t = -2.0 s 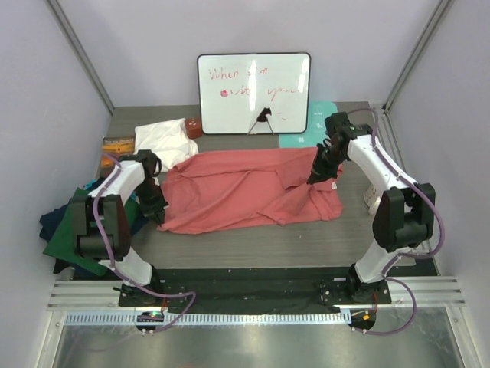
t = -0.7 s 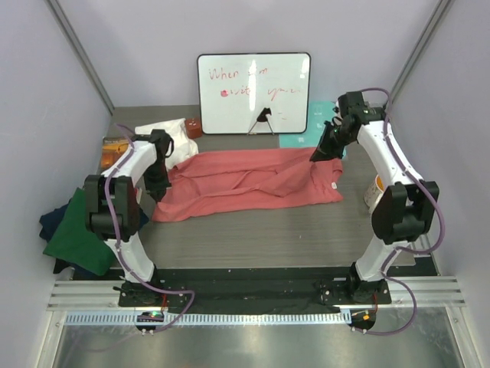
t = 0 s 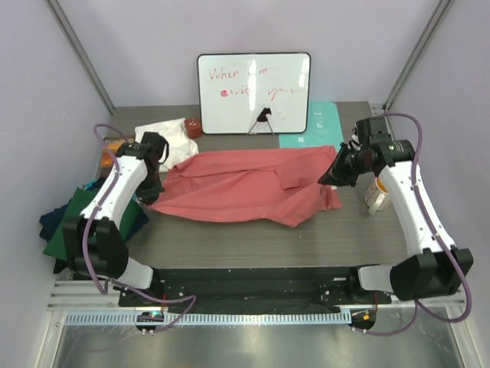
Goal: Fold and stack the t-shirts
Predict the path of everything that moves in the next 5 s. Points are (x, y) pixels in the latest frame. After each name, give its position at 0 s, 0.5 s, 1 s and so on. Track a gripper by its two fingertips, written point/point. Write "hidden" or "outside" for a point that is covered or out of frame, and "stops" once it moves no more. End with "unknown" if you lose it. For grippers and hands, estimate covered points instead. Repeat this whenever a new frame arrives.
robot's left gripper: (148, 204)/(148, 204) (157, 193)/(157, 193) (156, 184)/(156, 184) (158, 180)/(158, 180) (156, 183)/(161, 183) (148, 174)/(156, 174) (168, 179)/(176, 179) (199, 183)/(207, 184) (207, 188)/(212, 188) stops
robot's right gripper: (321, 181)/(321, 181) (312, 149)/(312, 149) (314, 147)/(314, 147) (316, 153)/(316, 153) (318, 155)/(318, 155) (318, 155)/(318, 155) (307, 148)/(310, 150) (308, 139)/(314, 143) (289, 179)/(296, 182) (281, 190)/(288, 192) (280, 186)/(281, 186)

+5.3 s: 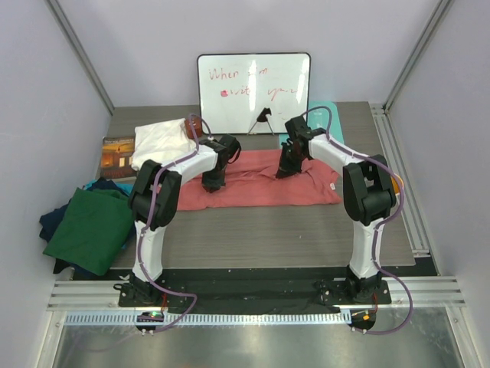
salmon-red t-shirt: (250, 179) (250, 179) (249, 180) (249, 180) (248, 182) (246, 186) stops
robot's left gripper: (208, 191)/(210, 191) (209, 191)/(210, 192) (209, 194)/(210, 194) (209, 194)/(210, 194) (209, 195)/(210, 195) (207, 200)/(207, 200) (207, 203)/(207, 203) stops
robot's right gripper: (278, 177)/(278, 177) (270, 163)/(272, 164) (267, 147)/(273, 148) (270, 153)/(276, 155) (266, 174)/(271, 175) (275, 171)/(279, 171) (276, 160)/(280, 160) (281, 148)/(286, 148) (278, 165)/(282, 166) (278, 173)/(282, 174) (274, 163)/(278, 163)

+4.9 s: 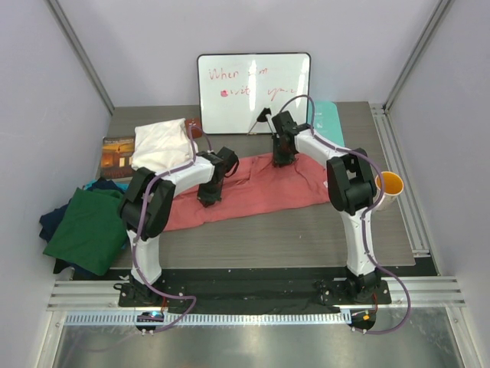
salmon-red t-shirt: (245, 189) (245, 189) (245, 189) (245, 189) (245, 189) (245, 194) (247, 201) (254, 209) (265, 209) (271, 205) (271, 205)
robot's left gripper: (206, 206)/(206, 206) (206, 206)/(206, 206) (206, 206)/(206, 206) (206, 206)/(206, 206) (206, 207)/(206, 207) (217, 211)/(217, 211) (244, 224)/(244, 224) (256, 232)/(256, 232) (281, 240)/(281, 240) (276, 228)/(283, 233) (243, 184)/(252, 186)
robot's right gripper: (276, 165)/(280, 166) (271, 155)/(275, 156) (264, 151)/(268, 151) (273, 149)/(278, 149) (285, 183)/(285, 183) (283, 177)/(283, 177) (267, 161)/(267, 161) (267, 157)/(267, 157) (276, 160)/(277, 161) (293, 155)/(299, 156) (310, 166)/(318, 167)

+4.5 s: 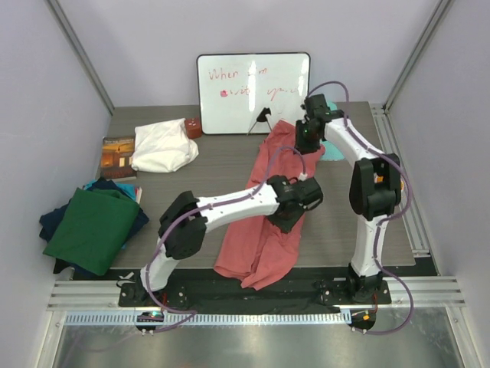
robot's left gripper: (276, 224)/(282, 229) (242, 185)/(251, 187) (248, 199)/(256, 202) (267, 225)/(273, 229) (265, 234)/(271, 238) (263, 237)/(267, 239) (260, 234)/(264, 236) (259, 211)/(267, 214) (226, 206)/(235, 207) (221, 229)/(230, 229) (212, 245)/(223, 245)
robot's right gripper: (295, 153)/(301, 153) (310, 168)/(318, 169) (304, 159)/(312, 160) (306, 165)/(313, 167) (311, 164)/(318, 166) (312, 160)/(319, 162) (311, 159)/(318, 162) (310, 138)/(319, 142) (305, 203)/(315, 209) (289, 230)/(300, 235) (292, 257)/(305, 262)

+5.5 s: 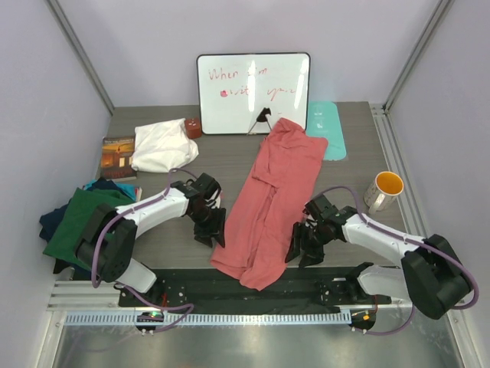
salmon-red t-shirt: (271, 204) (271, 204) (271, 204) (271, 203) (274, 195) (277, 186) (280, 178) (281, 173) stops
robot's left gripper: (213, 246)/(224, 245) (214, 246)/(224, 245) (216, 250)/(225, 249) (222, 251)/(222, 251) (233, 231)/(233, 231) (234, 204)/(234, 204) (247, 184)/(247, 184) (255, 172)/(255, 172) (259, 167)/(259, 167) (260, 169)/(262, 168) (250, 166)/(257, 163)
robot's right gripper: (286, 261)/(299, 266) (275, 260)/(287, 265) (267, 262)/(276, 265) (273, 262)/(273, 262) (261, 241)/(261, 241) (265, 235)/(266, 235) (279, 210)/(280, 210) (282, 201)/(282, 201) (292, 197)/(293, 197) (292, 199)/(292, 200) (291, 190)/(293, 195)

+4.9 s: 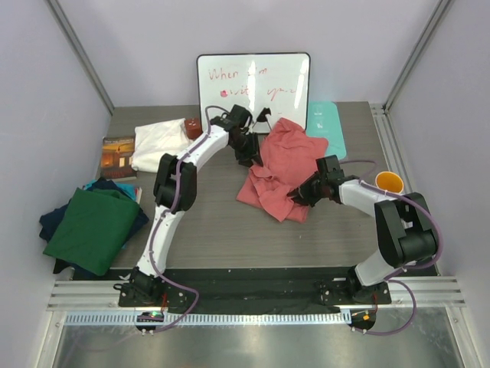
robot's left gripper: (255, 167)/(262, 164) (235, 162)/(243, 159) (251, 196)/(258, 196) (258, 192)/(265, 192) (269, 179)/(277, 179) (278, 178)/(285, 177) (279, 177)/(286, 176) (258, 168)/(266, 167) (249, 189)/(256, 188) (247, 193)/(254, 193) (246, 197)/(253, 196)
robot's right gripper: (290, 195)/(292, 198) (291, 194)/(291, 196) (292, 188)/(291, 189) (290, 177)/(290, 179) (292, 169)/(289, 177) (292, 146)/(288, 155) (286, 152)/(286, 162) (282, 173)/(287, 180) (269, 176)/(277, 179) (286, 193)/(295, 194) (293, 181)/(302, 180)

